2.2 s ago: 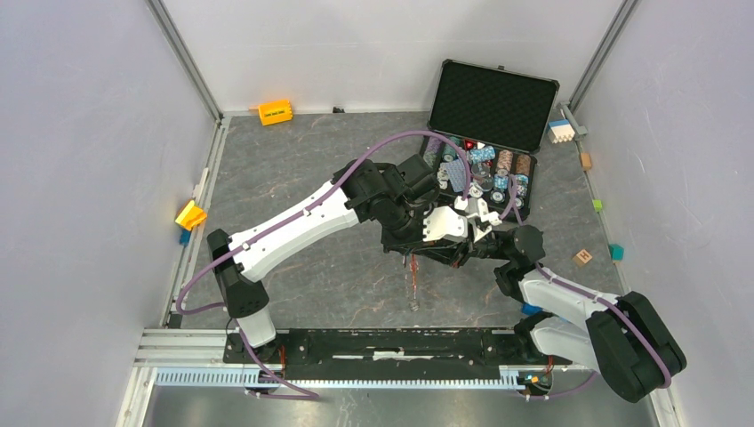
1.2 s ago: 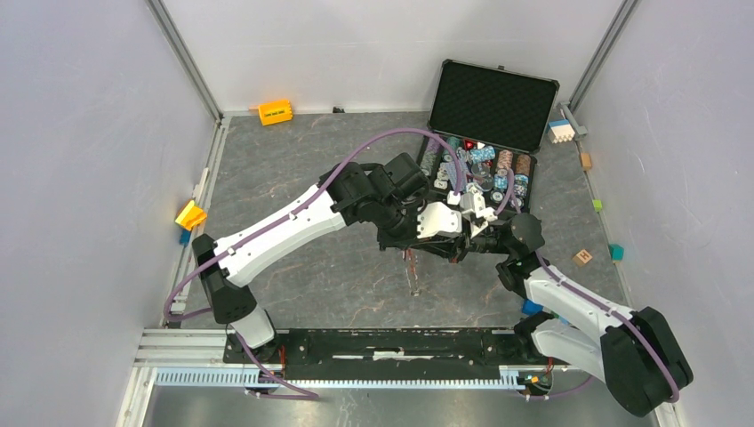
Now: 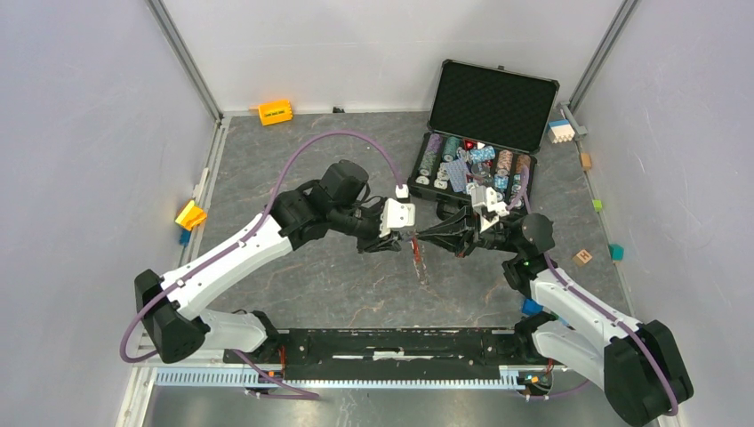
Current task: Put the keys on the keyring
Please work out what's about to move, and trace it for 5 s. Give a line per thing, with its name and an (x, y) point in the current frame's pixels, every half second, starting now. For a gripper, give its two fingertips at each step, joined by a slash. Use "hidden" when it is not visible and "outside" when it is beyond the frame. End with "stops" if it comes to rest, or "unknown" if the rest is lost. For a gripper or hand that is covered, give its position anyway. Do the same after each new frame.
robot's left gripper: (401, 240)/(401, 248) (409, 240)/(408, 245) (409, 241)/(409, 245) (410, 236)/(409, 241) (411, 240)/(411, 240) (415, 243)/(415, 243) (417, 242)/(417, 242) (420, 239)/(420, 240) (421, 234)/(421, 238) (417, 218)/(414, 241) (410, 229)/(406, 248)

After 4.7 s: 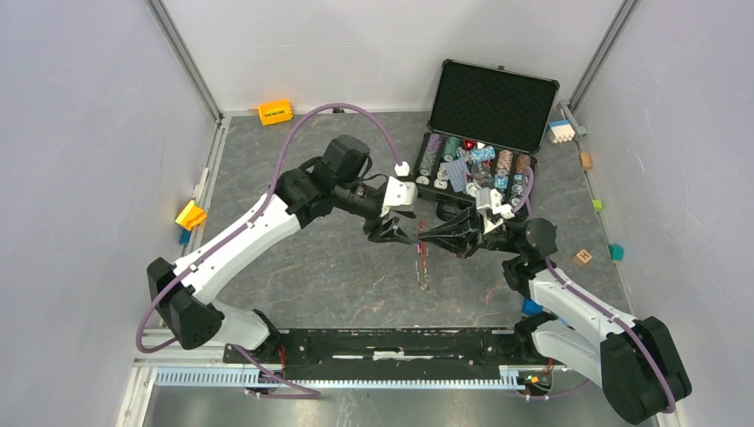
metal keyring with red handle and keys: (422, 256) (422, 253) (421, 252) (421, 254) (422, 253) (419, 256) (419, 257) (412, 259) (408, 251) (404, 253) (413, 256)
robot's left gripper: (416, 218)/(411, 241) (409, 233)/(405, 250) (411, 240)/(407, 255) (415, 241)/(410, 255) (418, 239)/(414, 254) (421, 239)/(419, 245) (418, 241)/(418, 241) (412, 232)/(412, 232) (405, 233)/(405, 233) (400, 235)/(400, 235) (406, 242)/(406, 242)

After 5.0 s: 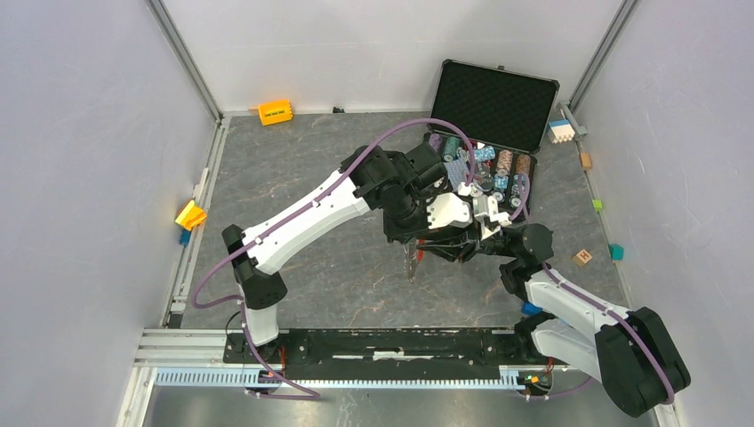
metal keyring with red handle and keys: (413, 256) (412, 262) (412, 266) (410, 269) (406, 269) (404, 269) (406, 271) (412, 269) (417, 264) stops
robot's left gripper: (406, 242)/(406, 242) (405, 247)/(405, 247) (406, 246)/(406, 246) (406, 248)/(406, 248) (406, 250)/(406, 250) (407, 250)/(407, 250) (408, 251)/(408, 251) (408, 250)/(408, 252) (402, 233)/(402, 241) (399, 239)/(398, 248) (392, 245)/(390, 260)

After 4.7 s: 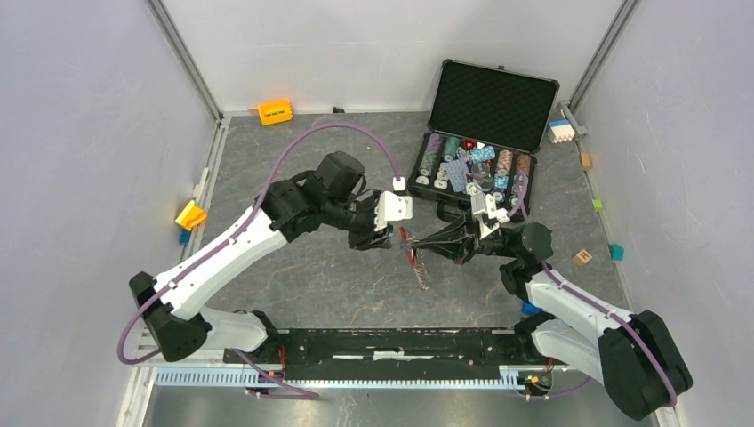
metal keyring with red handle and keys: (416, 258) (418, 259) (419, 259) (422, 259) (426, 259) (419, 259) (419, 264) (419, 262) (419, 261) (416, 255) (408, 242)
robot's left gripper: (391, 232)/(391, 246) (399, 247)/(397, 262) (409, 242)/(407, 254) (412, 248)/(412, 249) (415, 246)/(415, 246) (417, 243)/(417, 247) (417, 237)/(416, 247) (418, 240)/(416, 248) (417, 244)/(416, 247) (416, 240)/(416, 240) (404, 234)/(404, 234)

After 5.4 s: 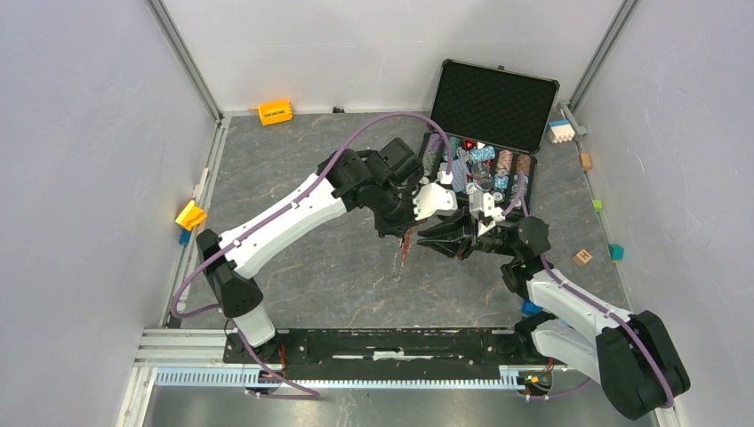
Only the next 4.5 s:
metal keyring with red handle and keys: (405, 244) (401, 251) (392, 256) (378, 255) (387, 259) (391, 265) (390, 269) (396, 271) (407, 267) (402, 270)
robot's left gripper: (403, 235)/(403, 235) (399, 240)/(399, 240) (386, 234)/(386, 234) (372, 226)/(372, 226) (383, 237)/(383, 237) (396, 245)/(396, 245) (400, 245)/(400, 245) stops
robot's right gripper: (417, 239)/(418, 233) (413, 248)/(413, 239) (414, 245)/(415, 234) (415, 242)/(416, 231) (417, 242)/(417, 231) (417, 250)/(416, 239) (414, 253)/(413, 245) (410, 254)/(410, 246) (408, 252)/(408, 246) (406, 248)/(406, 247)

